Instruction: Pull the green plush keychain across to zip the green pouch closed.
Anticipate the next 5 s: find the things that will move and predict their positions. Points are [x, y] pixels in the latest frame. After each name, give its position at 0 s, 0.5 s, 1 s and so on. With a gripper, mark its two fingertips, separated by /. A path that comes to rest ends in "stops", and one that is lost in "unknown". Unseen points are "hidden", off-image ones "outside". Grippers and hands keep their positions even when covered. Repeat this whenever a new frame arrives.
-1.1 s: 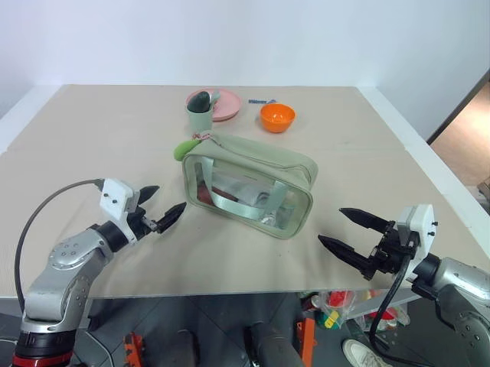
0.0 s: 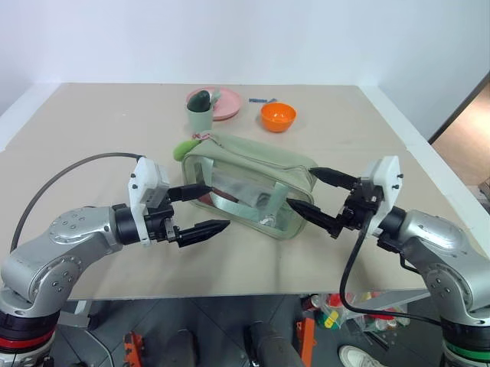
green pouch with clear window: [249, 185] [250, 185] [240, 182] [235, 182] [234, 184] [235, 190] stops
green plush keychain: [187, 148] [188, 148] [175, 149] [163, 158] [163, 164] [167, 174] [158, 174] [158, 175] [163, 157] [196, 152] [225, 156]
left gripper: [212, 188]/[230, 222] [211, 187]/[230, 220] [214, 190]/[233, 222] [211, 190]/[231, 222] [196, 186]/[217, 217] [164, 177]/[185, 203] [149, 173]/[175, 189] [154, 175]/[171, 187] [159, 160]/[163, 163] [194, 155]/[197, 159] [210, 163]/[218, 178]
right gripper: [308, 170]/[286, 200] [294, 181]/[286, 187] [286, 171]/[279, 180] [286, 164]/[280, 174] [286, 166]/[280, 175] [286, 173]/[280, 181] [280, 176]/[274, 184] [281, 177]/[275, 186] [284, 178]/[277, 186] stops

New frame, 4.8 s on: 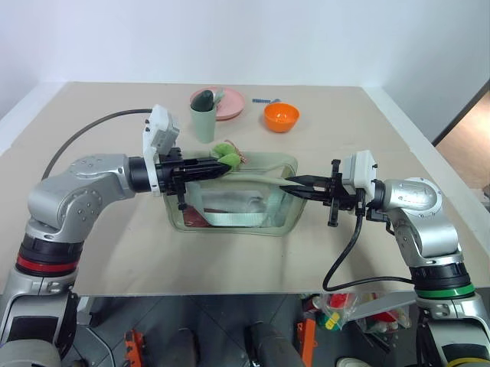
green pouch with clear window: [234, 193] [235, 193] [236, 193] [238, 193] [242, 194] [246, 194] [246, 194] [258, 188] [261, 181] stops
green plush keychain: [227, 156] [222, 157] [220, 156] [222, 155] [224, 154] [227, 154] [224, 149] [245, 109] [303, 145] hidden hidden
left gripper: [227, 162]/[231, 167] [185, 165]/[197, 195] [169, 171]/[183, 187] [178, 175]/[183, 180] [185, 175]/[187, 178] [189, 174]/[191, 177] [190, 174]/[192, 177] [201, 163]/[204, 166] [205, 158]/[207, 161] [206, 157]/[212, 161] [198, 160]/[214, 172]
right gripper: [285, 178]/[279, 187] [285, 177]/[279, 186] [285, 177]/[279, 186] [284, 176]/[280, 194] [242, 138]/[237, 184] [227, 141]/[218, 174] [224, 152]/[217, 160] [248, 107]/[242, 115] [303, 145]/[298, 151] [331, 180]/[326, 186] [338, 168]/[325, 183]

